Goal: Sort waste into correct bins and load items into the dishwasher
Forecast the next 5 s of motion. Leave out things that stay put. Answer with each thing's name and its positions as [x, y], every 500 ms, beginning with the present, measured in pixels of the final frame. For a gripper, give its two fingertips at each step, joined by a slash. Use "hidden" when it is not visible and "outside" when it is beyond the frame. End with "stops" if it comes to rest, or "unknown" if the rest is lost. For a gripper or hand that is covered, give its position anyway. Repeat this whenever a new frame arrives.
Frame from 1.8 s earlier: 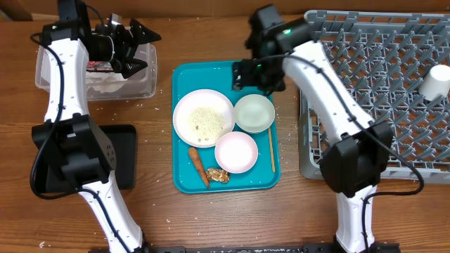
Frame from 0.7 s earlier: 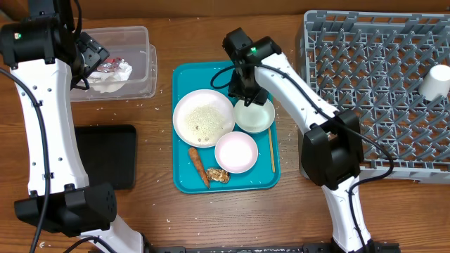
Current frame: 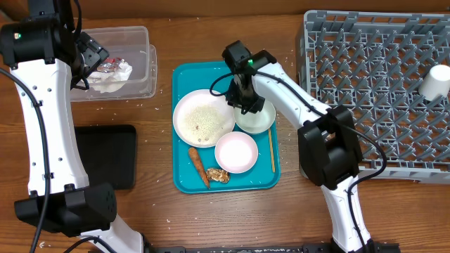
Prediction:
white bowl: [255, 115] [261, 108] [306, 83] [351, 59] [396, 34] [382, 32] [375, 31] [376, 30] [388, 33] [423, 25] [422, 24]
robot's right gripper: [237, 106]/[248, 109] [243, 102]/[243, 102] [265, 71]/[265, 71] [404, 51]/[404, 51] [401, 33]/[401, 33] [379, 19]/[379, 19] [380, 27]/[380, 27] [380, 23]/[380, 23] [395, 32]/[396, 32] [416, 40]/[420, 47] [397, 23]/[412, 30]

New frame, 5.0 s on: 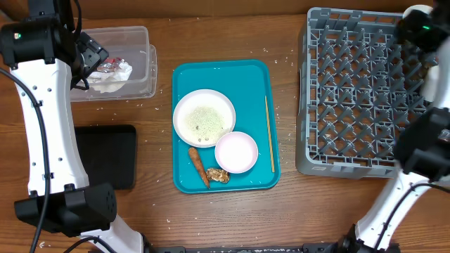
white bowl: [422, 24] [421, 25] [420, 25] [422, 24] [423, 24] [424, 24] [426, 24] [428, 24] [412, 26] [383, 30] [383, 34]
robot's right gripper: [397, 23]/[412, 30] [409, 21]/[443, 26] [400, 17]/[435, 21] [396, 32]/[427, 35] [399, 40]/[417, 42] [405, 33]/[416, 34] [408, 36]/[410, 36] [418, 27]/[418, 27] [372, 14]/[372, 14] [366, 28]/[366, 28] [378, 35]/[378, 35]

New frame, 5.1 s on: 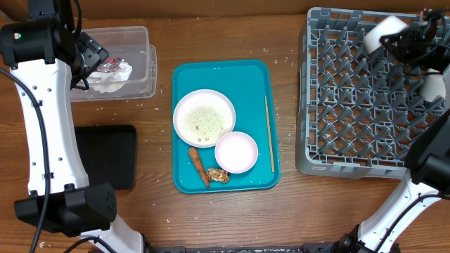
white bowl: [385, 34] [391, 49] [394, 54] [388, 58] stops
pink bowl: [236, 152] [236, 152] [236, 152] [236, 152] [236, 152] [236, 152] [236, 152] [236, 152] [238, 151] [302, 115] [388, 68]
robot's right gripper: [381, 39]/[382, 40] [415, 49]/[423, 55] [405, 25]/[411, 28] [393, 50]/[399, 54] [364, 32]/[378, 44] [244, 103]/[273, 103] [212, 149]/[229, 146] [214, 156]/[229, 153] [219, 157]/[220, 157] [270, 105]/[270, 105] [392, 50]/[392, 50]

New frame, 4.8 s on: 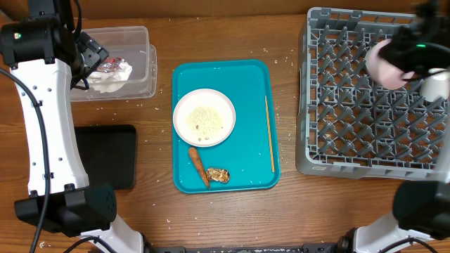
pink bowl: [390, 65] [385, 72] [384, 78] [394, 86] [393, 94] [392, 102] [391, 108] stops
wooden chopstick: [269, 134] [269, 134] [269, 134] [269, 134] [269, 134] [269, 134] [269, 134] [269, 134] [269, 134] [268, 134] [296, 100]
robot's right gripper: [380, 53]/[380, 53] [378, 68]/[378, 68] [383, 73]/[383, 73] [412, 88]/[413, 90] [417, 102]/[419, 105] [291, 92]/[309, 97] [253, 128]/[273, 125] [256, 133]/[275, 129] [253, 132]/[271, 129] [252, 131]/[271, 127] [264, 132]/[264, 132]

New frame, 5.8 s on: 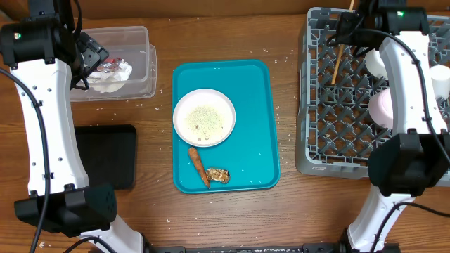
pale pink plate: [204, 118] [204, 118] [204, 118] [204, 118] [204, 118] [204, 118] [204, 118] [204, 118] [204, 118] [197, 113] [183, 111]
pile of rice: [205, 124] [205, 124] [205, 124] [205, 124] [205, 124] [205, 124] [205, 124] [205, 124] [205, 124] [198, 118] [184, 116]
robot's left gripper: [64, 92]/[93, 61] [64, 92]/[93, 61] [64, 92]/[93, 61] [64, 92]/[93, 61] [77, 89]/[105, 58] [198, 105]/[234, 100] [223, 126]/[249, 126] [225, 117]/[244, 118] [233, 116]/[241, 117] [235, 120]/[235, 120] [220, 111]/[221, 111]
robot's right gripper: [344, 34]/[344, 34] [320, 47]/[334, 49] [237, 62]/[264, 64] [216, 86]/[245, 83] [376, 27]/[412, 46] [412, 32]/[447, 55] stops

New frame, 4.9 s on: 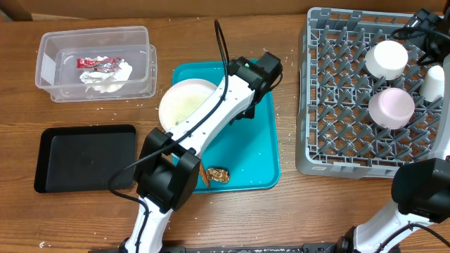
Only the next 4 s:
pale pink plate: [192, 109] [148, 120] [112, 127] [94, 134] [96, 142] [97, 144] [99, 143] [98, 140] [95, 136]
pile of rice: [193, 114] [147, 126] [112, 133] [93, 143] [93, 154] [94, 158] [96, 161] [97, 163] [96, 166]
robot's left gripper: [224, 111]/[225, 111] [186, 114]/[186, 114] [136, 111]/[136, 111] [112, 98]/[112, 98] [120, 117]/[120, 117] [122, 118]/[122, 118] [108, 113]/[108, 113] [98, 114]/[98, 114] [93, 113]/[93, 113]

